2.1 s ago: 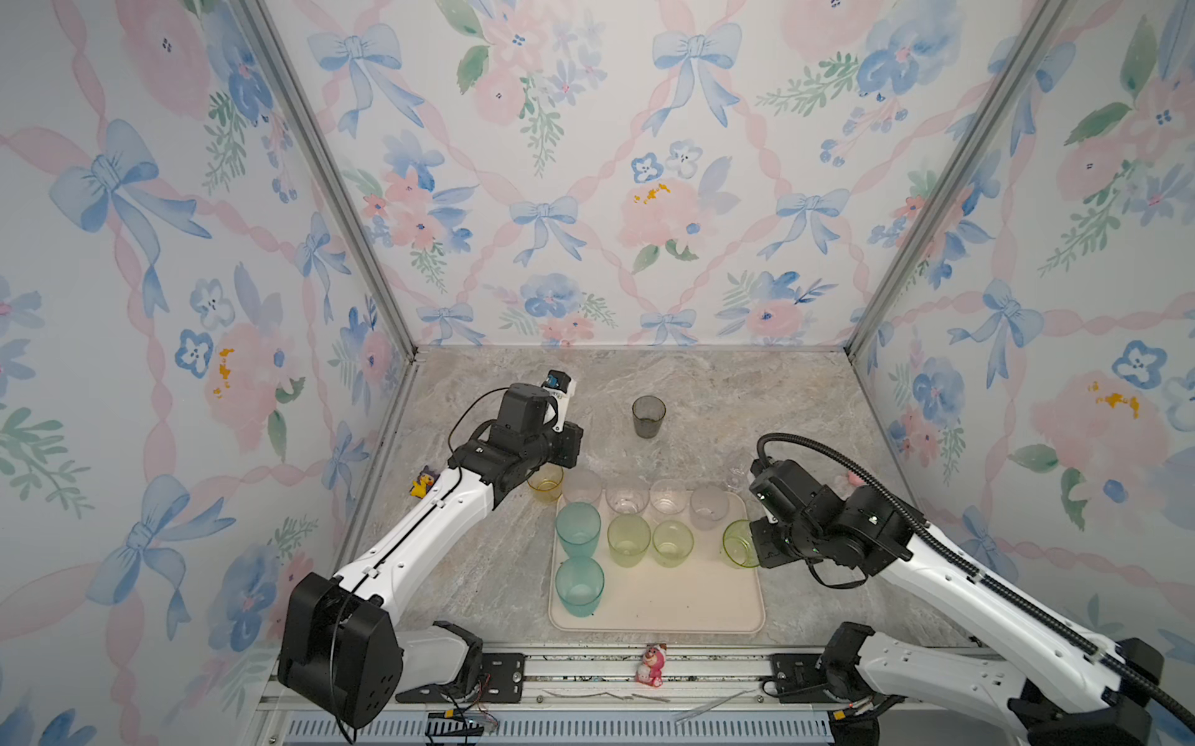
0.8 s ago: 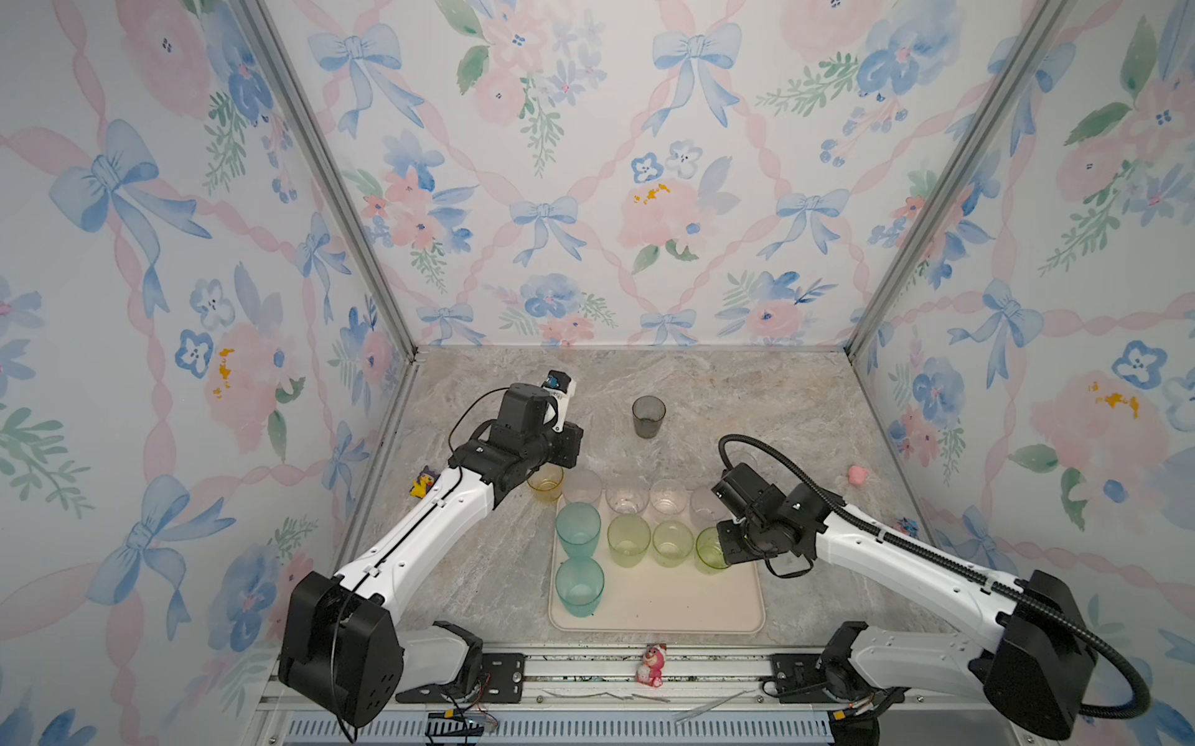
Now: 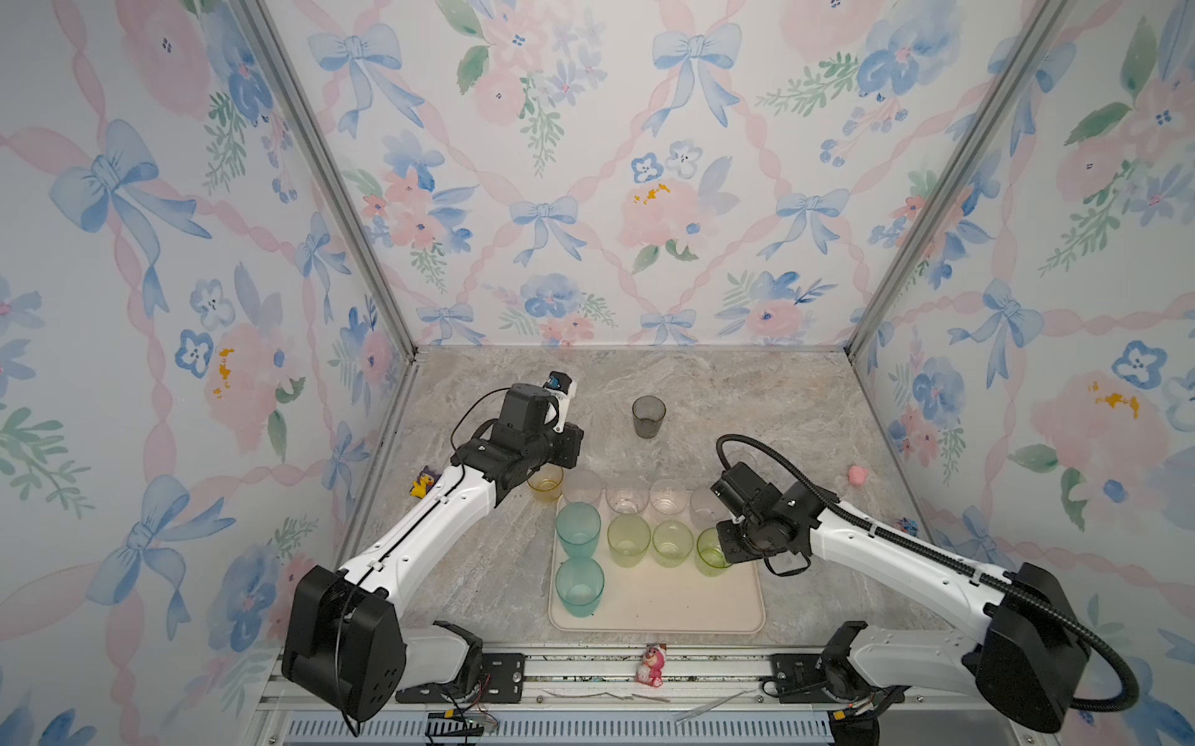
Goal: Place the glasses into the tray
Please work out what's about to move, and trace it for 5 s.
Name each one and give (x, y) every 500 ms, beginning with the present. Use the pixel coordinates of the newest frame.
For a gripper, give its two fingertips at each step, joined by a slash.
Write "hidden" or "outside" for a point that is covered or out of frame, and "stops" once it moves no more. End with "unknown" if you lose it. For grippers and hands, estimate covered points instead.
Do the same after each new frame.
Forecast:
amber glass: (545, 483) (545, 483) (545, 483) (545, 483) (545, 483) (545, 483) (545, 481) (542, 431) (601, 503) (659, 588) (650, 602)
robot's left gripper: (573, 432)/(582, 435) (568, 432)/(577, 434) (542, 442)/(548, 443) (526, 464)/(534, 465) (523, 476)/(531, 477) (523, 480)/(530, 481) (528, 480)/(529, 480) (520, 436)/(522, 437) (636, 453)/(637, 454) (654, 571)/(655, 572) (643, 583)/(644, 584)
robot's right gripper: (730, 546)/(739, 544) (723, 546)/(747, 541) (733, 497)/(763, 493) (727, 493)/(757, 487) (733, 496)/(762, 491) (737, 498)/(766, 494) (739, 499)/(769, 496) (737, 499)/(766, 496) (741, 495)/(770, 492) (749, 493)/(779, 493) (750, 497)/(779, 496)

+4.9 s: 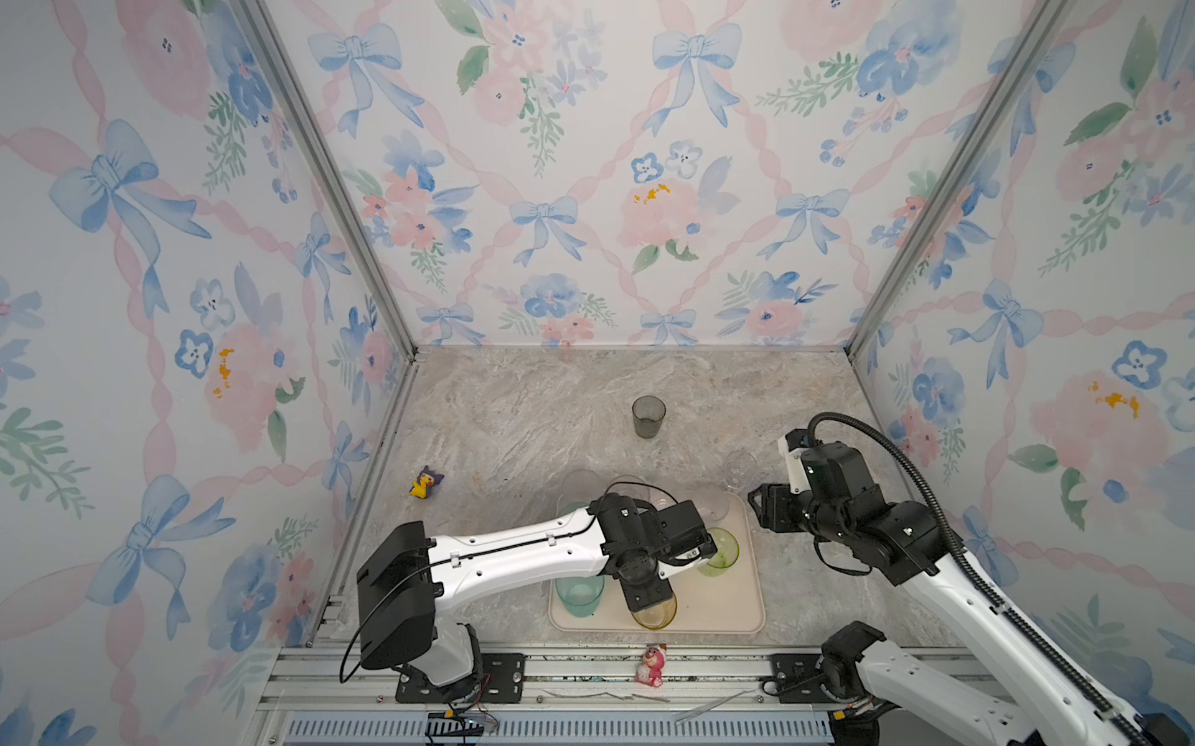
amber glass: (652, 604) (644, 595) (638, 593) stops
robot's left gripper: (647, 585)/(647, 586) (638, 577)/(639, 578) (628, 572)/(629, 573) (626, 574)/(627, 575) (626, 575)/(626, 576) (624, 573)/(627, 579) (628, 567)/(630, 573) (616, 462)/(623, 468) (550, 429)/(558, 430) (556, 424)/(564, 425) (558, 423)/(565, 424)
robot's right gripper: (750, 497)/(780, 496) (746, 501)/(776, 501) (744, 501)/(774, 500) (744, 501)/(774, 501) (744, 501)/(774, 501) (744, 501)/(774, 501) (744, 501)/(774, 500) (736, 486)/(765, 484) (686, 408)/(703, 406) (662, 401)/(675, 399) (661, 407)/(671, 406)

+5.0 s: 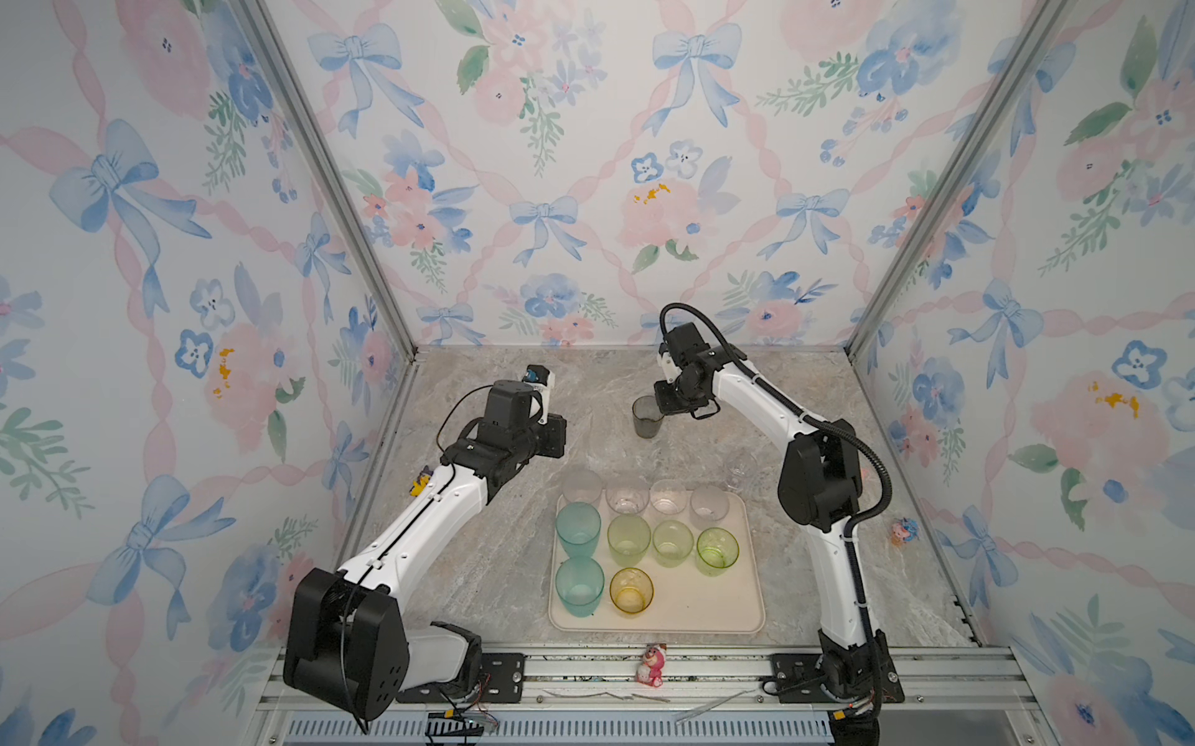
smoky grey glass: (648, 416) (648, 416) (648, 414) (685, 408) (702, 515) (698, 584) (685, 593) stops
robot's right gripper: (661, 407)/(671, 406) (660, 405)/(666, 404) (661, 409)/(663, 408) (699, 402)/(700, 402) (723, 504)/(725, 503) (711, 572)/(712, 571) (695, 584)/(696, 583) (692, 584)/(693, 583) (693, 583)/(697, 580) (692, 585)/(700, 579) (700, 560)/(714, 551)

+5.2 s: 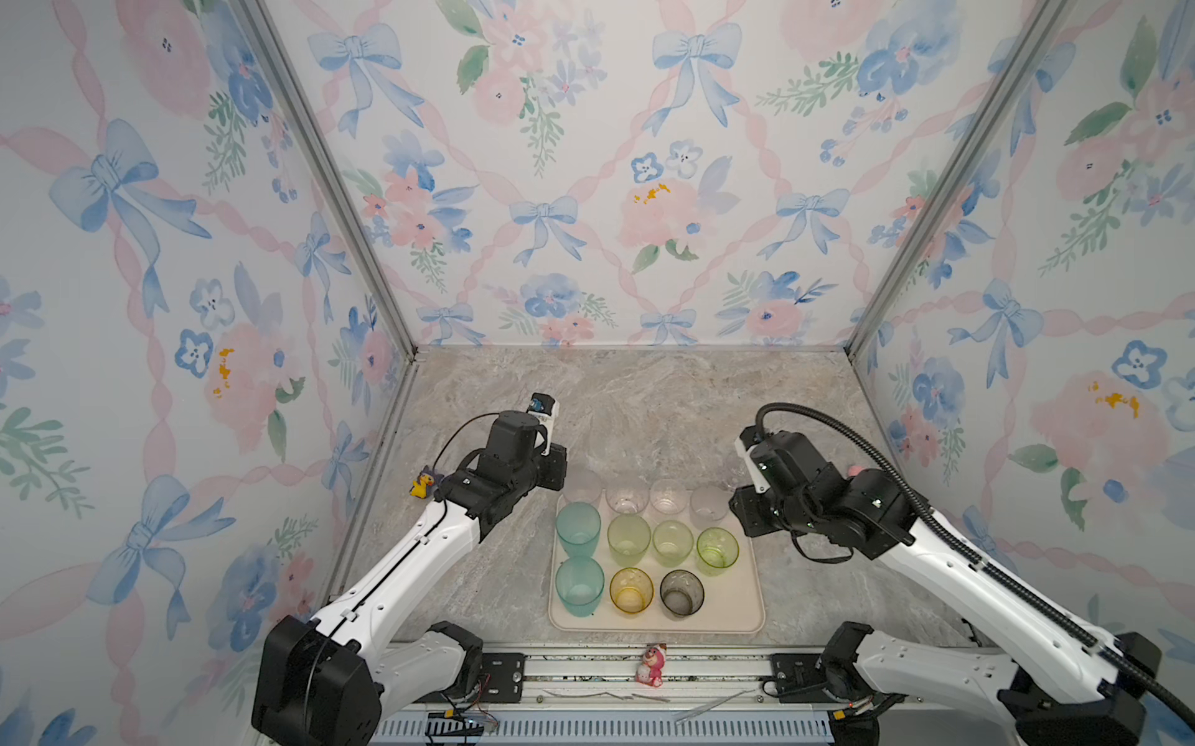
small clear glass: (736, 472) (736, 472) (736, 472) (736, 472) (736, 470) (749, 464) (774, 489) (771, 576) (749, 597) (736, 600) (732, 601)
robot's right gripper: (730, 507)/(746, 503) (763, 470)/(777, 472) (755, 462)/(767, 463) (751, 467)/(760, 468) (751, 468)/(756, 469) (756, 464)/(757, 464) (794, 473)/(796, 473) (788, 574)/(790, 574) (761, 592)/(763, 592) (748, 598)/(750, 597) (750, 599)/(752, 598)

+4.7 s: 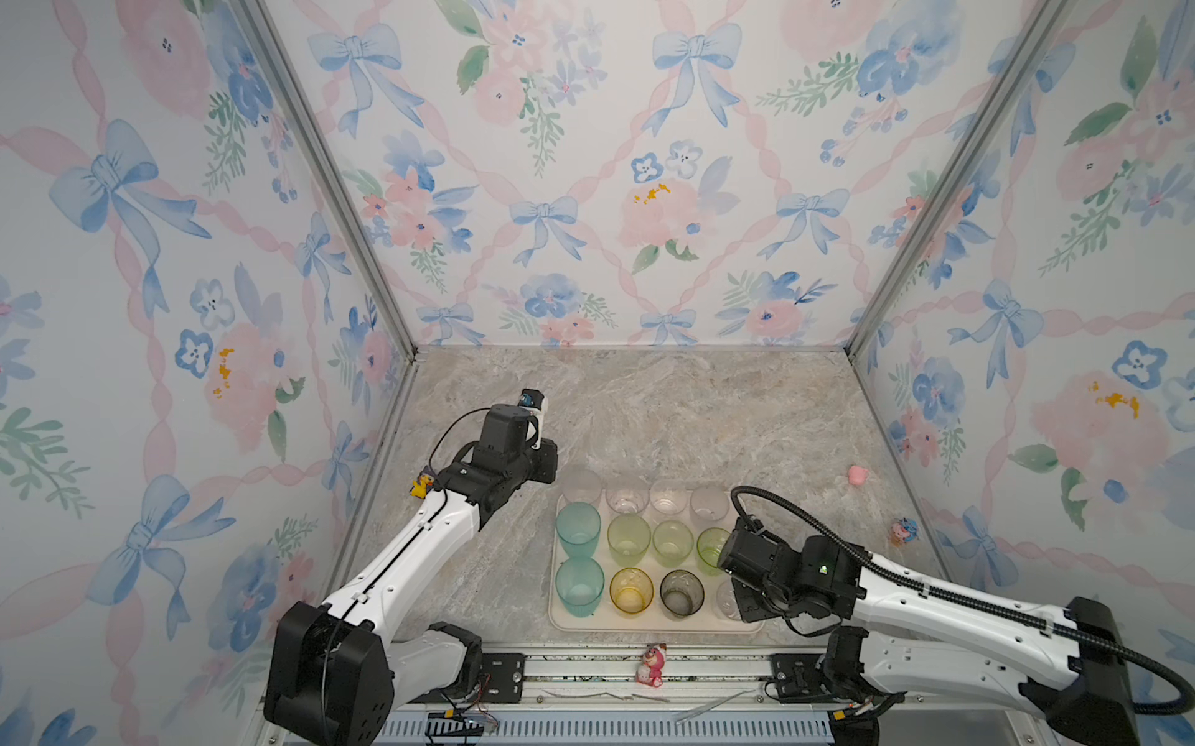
robot's left gripper: (545, 447)/(554, 448) (544, 446)/(554, 448) (542, 446)/(554, 448) (540, 446)/(552, 447) (532, 440)/(545, 442) (495, 434)/(530, 432) (448, 466)/(497, 456) (452, 470)/(500, 464) (460, 462)/(508, 460) stops
robot's right gripper: (749, 596)/(751, 596) (748, 599)/(750, 598) (744, 597)/(749, 596) (731, 591)/(756, 585) (747, 521)/(782, 519) (785, 464)/(842, 467) (795, 452)/(851, 458) (815, 454)/(874, 463) (822, 470)/(878, 487) (814, 464)/(866, 480) (788, 453)/(835, 462)

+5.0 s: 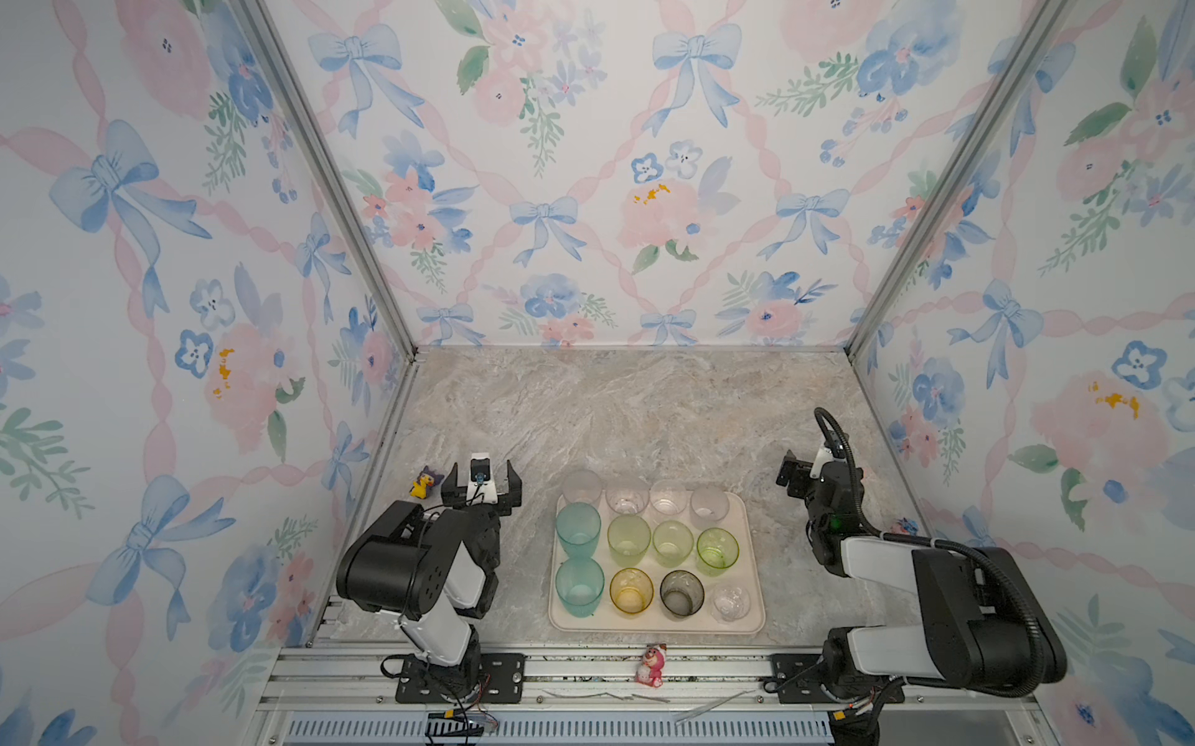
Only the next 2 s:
robot's right gripper: (790, 453)/(837, 463) (771, 447)/(817, 450) stops

